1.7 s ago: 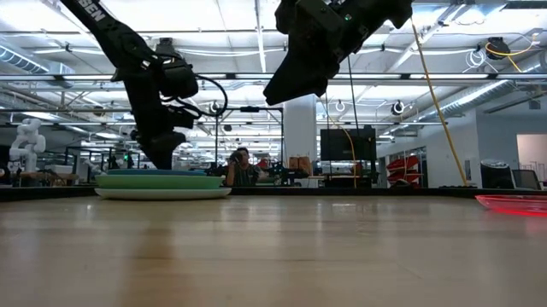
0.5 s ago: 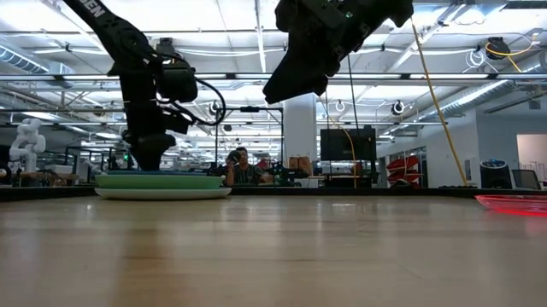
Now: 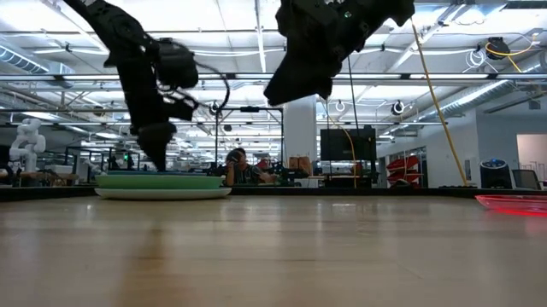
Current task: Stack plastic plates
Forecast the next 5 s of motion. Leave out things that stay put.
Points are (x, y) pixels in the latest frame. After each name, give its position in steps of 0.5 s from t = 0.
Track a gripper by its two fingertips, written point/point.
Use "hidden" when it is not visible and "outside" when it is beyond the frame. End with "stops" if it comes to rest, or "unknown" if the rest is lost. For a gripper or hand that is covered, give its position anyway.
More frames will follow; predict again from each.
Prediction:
translucent pink plastic plate: (530, 205) (530, 205) (530, 205) (530, 205) (530, 205) (507, 203) (415, 173) (312, 136) (226, 125) (183, 133) (170, 140)
robot's left gripper: (160, 171)/(162, 173) (210, 98)/(210, 96) (199, 78)/(198, 76) (200, 77)/(200, 76) (200, 77)/(200, 76) (200, 77)/(200, 76) (205, 67)/(206, 66) (172, 22)/(172, 19) (162, 21)/(161, 17) stops
robot's right gripper: (266, 96)/(270, 104) (354, 131)/(365, 144) (491, 150)/(508, 152) (484, 169)/(496, 164) (511, 215)/(523, 209) (499, 215)/(501, 214) (402, 158)/(402, 158) (301, 104)/(301, 104) (231, 119)/(231, 119) (199, 144)/(199, 144) (189, 145)/(189, 145)

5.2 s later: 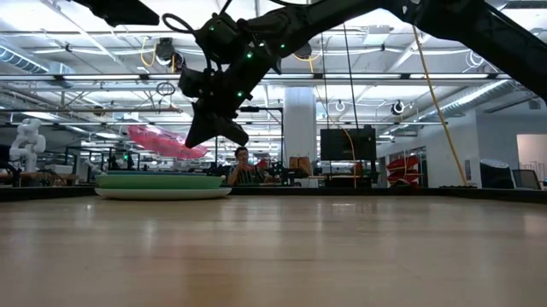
translucent pink plastic plate: (168, 142) (166, 152) (165, 162) (165, 166) (165, 166) (165, 166) (165, 166) (165, 167) (165, 167) hidden hidden
robot's left gripper: (161, 24)/(160, 20) (161, 24)/(160, 20) (161, 24)/(160, 20) (160, 24)/(160, 21) (159, 30)/(158, 27) (179, 83)/(179, 81) (173, 159)/(174, 160) (165, 167)/(168, 168) (166, 179)/(169, 180) (155, 178)/(159, 180) (170, 169)/(174, 171)
robot's right gripper: (188, 145)/(188, 145) (190, 146)/(189, 144) (189, 145)/(188, 139) (184, 127)/(189, 124) (208, 100)/(212, 98) (276, 92)/(275, 92) (284, 99)/(280, 98) (295, 67)/(294, 68) (297, 81)/(296, 81) (294, 77)/(293, 77) (286, 74)/(285, 75)

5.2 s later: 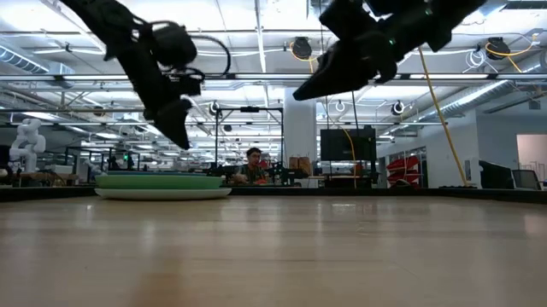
robot's left gripper: (184, 150)/(187, 151) (204, 94)/(204, 92) (200, 72)/(197, 67) (167, 73)/(162, 69) (151, 81)/(145, 76) (146, 96)/(140, 91) (147, 100)/(141, 96) (150, 105)/(148, 101) stops
robot's right gripper: (295, 96)/(293, 96) (335, 88)/(333, 88) (369, 79)/(368, 80) (393, 89)/(393, 90) (407, 96)/(407, 97) (416, 101)/(417, 102) (414, 101)/(415, 102) (412, 113)/(413, 114) stops

